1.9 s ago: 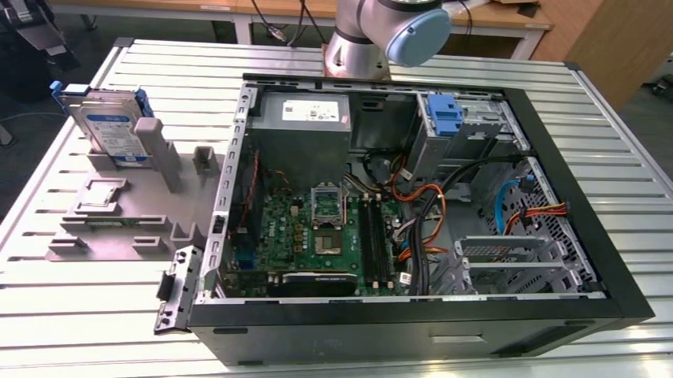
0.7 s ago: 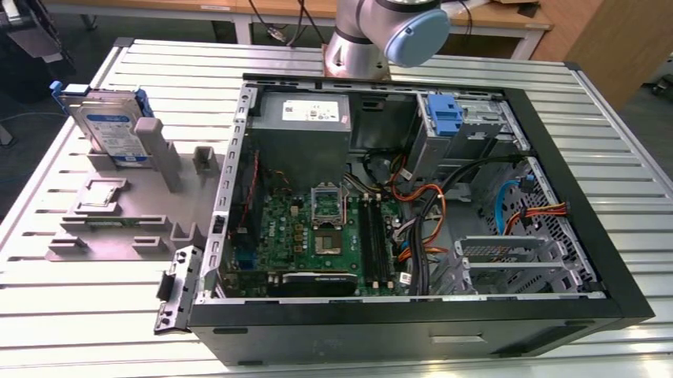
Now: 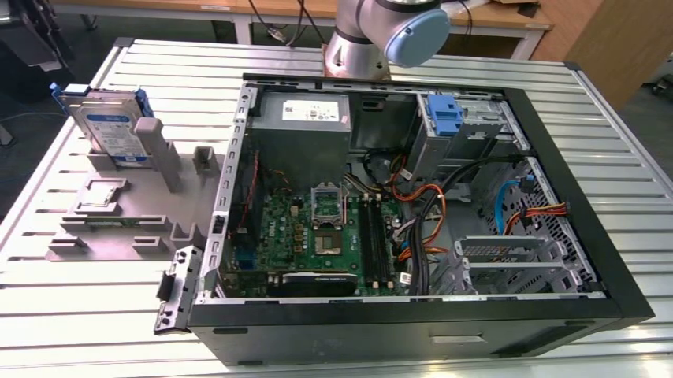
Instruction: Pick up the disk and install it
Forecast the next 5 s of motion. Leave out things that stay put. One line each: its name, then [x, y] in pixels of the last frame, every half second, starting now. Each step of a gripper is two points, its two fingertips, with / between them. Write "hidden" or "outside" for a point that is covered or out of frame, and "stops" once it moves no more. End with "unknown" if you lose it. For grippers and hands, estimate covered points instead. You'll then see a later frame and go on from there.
black two-finger gripper: [65, 82]/[75, 56] [71, 91]/[79, 59] [74, 96]/[81, 62] [73, 98]/[82, 64] [73, 100]/[83, 65] [73, 101]/[84, 67] [74, 103]/[86, 68] [76, 104]/[88, 70] [74, 105]/[89, 72] [73, 106]/[90, 74] [73, 109]/[93, 77]

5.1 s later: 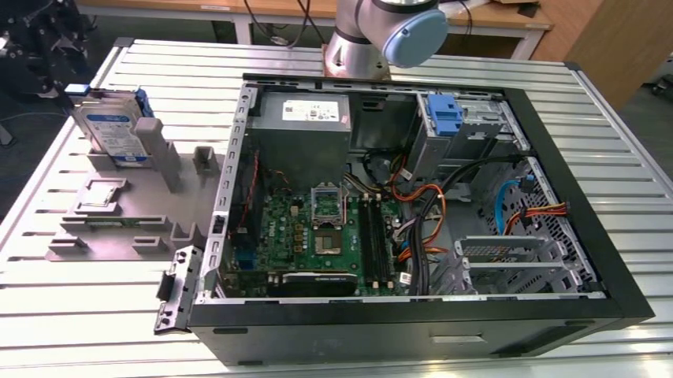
black two-finger gripper: [73, 109]/[94, 78] [74, 112]/[97, 80] [76, 114]/[100, 83] [76, 117]/[100, 85] [77, 118]/[101, 87] [78, 119]/[101, 88] [78, 120]/[101, 89] [79, 120]/[100, 91] [80, 120]/[100, 92] [82, 121]/[99, 95] [85, 123]/[98, 98]

